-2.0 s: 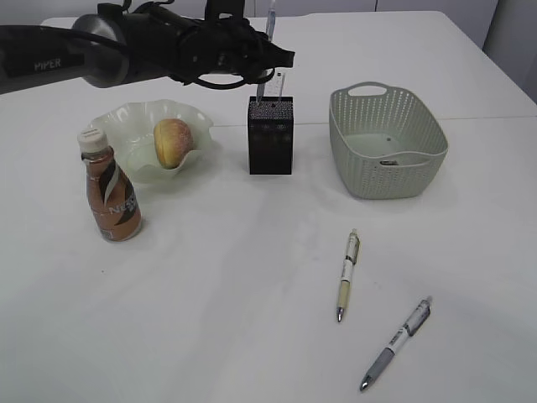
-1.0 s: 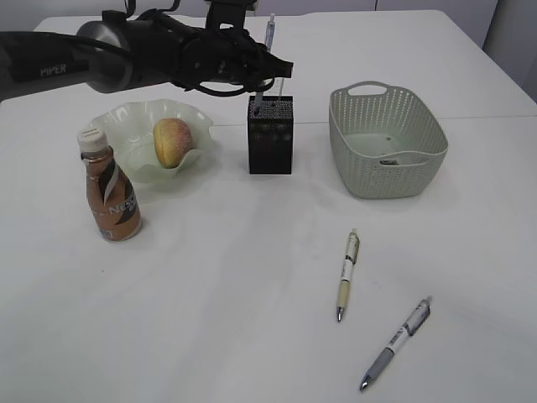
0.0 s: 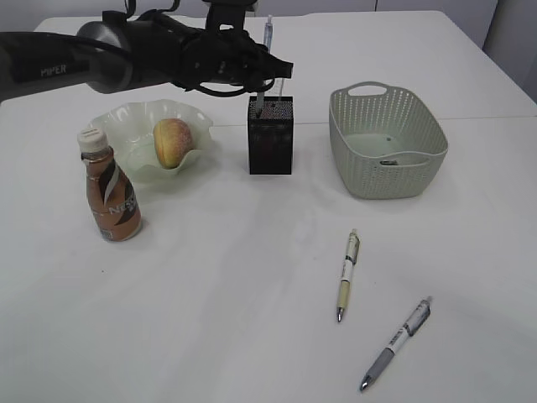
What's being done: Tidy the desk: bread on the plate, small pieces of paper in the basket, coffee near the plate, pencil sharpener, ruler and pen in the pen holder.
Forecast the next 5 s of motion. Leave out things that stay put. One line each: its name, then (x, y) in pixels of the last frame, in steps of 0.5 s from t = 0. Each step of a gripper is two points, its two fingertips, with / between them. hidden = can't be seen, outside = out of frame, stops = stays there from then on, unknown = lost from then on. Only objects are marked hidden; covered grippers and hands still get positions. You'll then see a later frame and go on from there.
light blue pen: (264, 67) (265, 90) (265, 112) (265, 125) stops
robot's left gripper: (265, 65)/(273, 66) (262, 69)/(272, 71) (239, 67)/(250, 68) (237, 95)/(249, 95) (245, 111)/(260, 115) (252, 83)/(270, 85) (135, 10)/(155, 9) outside stops
robot's right gripper: outside outside outside outside outside outside (502, 233)/outside (464, 261)/(518, 278) (462, 261)/(516, 279) (453, 255)/(505, 279) (416, 279)/(463, 305)

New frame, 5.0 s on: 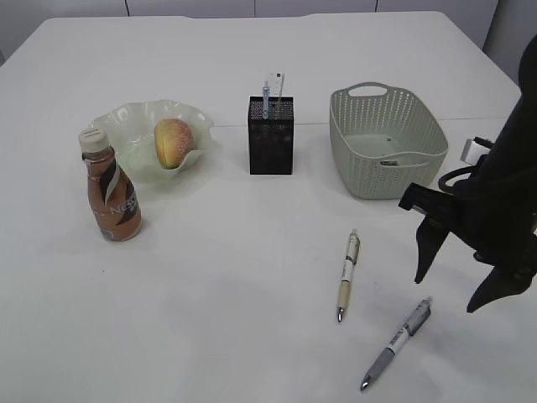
grey and white pen: (397, 343) (397, 343) (397, 343) (397, 343) (397, 343) (398, 342) (401, 340) (403, 336) (402, 318) (399, 275) (348, 178)
robot's right gripper: (420, 279)/(467, 305) (403, 296)/(447, 322) (383, 312)/(425, 338) (377, 336)/(420, 361) (371, 343)/(412, 368) (375, 346)/(400, 361) (395, 350)/(403, 354) (404, 348)/(411, 350) (405, 339)/(412, 339) (395, 285)/(401, 284) (343, 197)/(349, 195)

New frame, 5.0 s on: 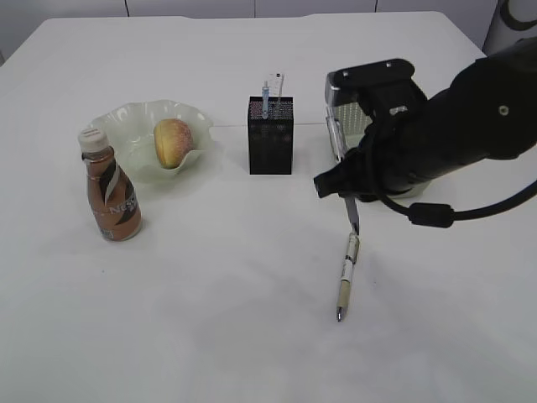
grey and white pen: (344, 170) (310, 83) (284, 41) (270, 48) (272, 63) (272, 82) (267, 113) (264, 128) stops
robot's right gripper: (341, 189)/(346, 187) (305, 100)/(311, 98) (279, 51)/(284, 49) (265, 64)/(270, 63) (268, 79)/(273, 79) (268, 90)/(274, 89) (262, 87)/(279, 84) (273, 72)/(291, 70) (301, 68)/(323, 67) (297, 46)/(333, 49) (344, 166)/(384, 167)

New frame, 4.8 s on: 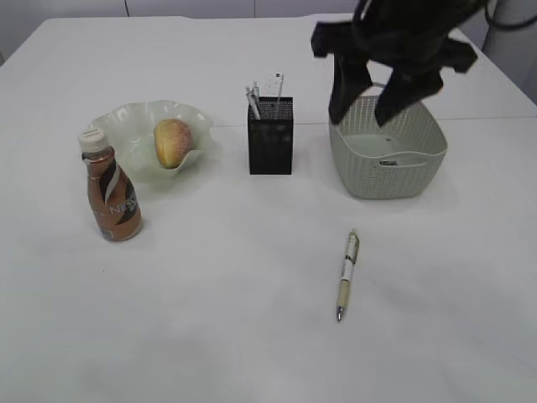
beige and white pen: (347, 275) (347, 275) (347, 275) (347, 275) (347, 275) (347, 275) (347, 275) (347, 275) (348, 274) (348, 272) (332, 230)
robot's left gripper: outside outside/(1, 60) outside stops
robot's right gripper: (331, 115)/(371, 117) (346, 197)/(385, 196) (342, 220)/(380, 222) (329, 252)/(366, 258) (324, 269)/(360, 276) (322, 264)/(357, 271) (323, 269)/(358, 276) (322, 267)/(356, 274) (320, 273)/(354, 281) (347, 277)/(353, 277) (330, 254)/(336, 253)

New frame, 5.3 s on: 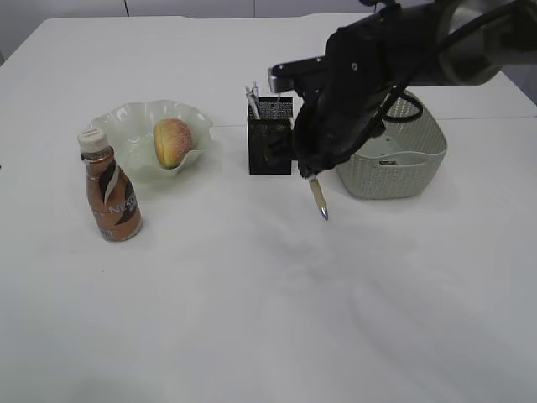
beige and white pen: (309, 166) (276, 75) (275, 51) (281, 61) (277, 72) (276, 91) (274, 110) (273, 127) stops
robot's right gripper: (303, 172)/(308, 171) (262, 65)/(267, 64) (282, 52)/(287, 51) (272, 67)/(277, 66) (265, 73)/(280, 69) (266, 62)/(290, 57) outside outside outside stops

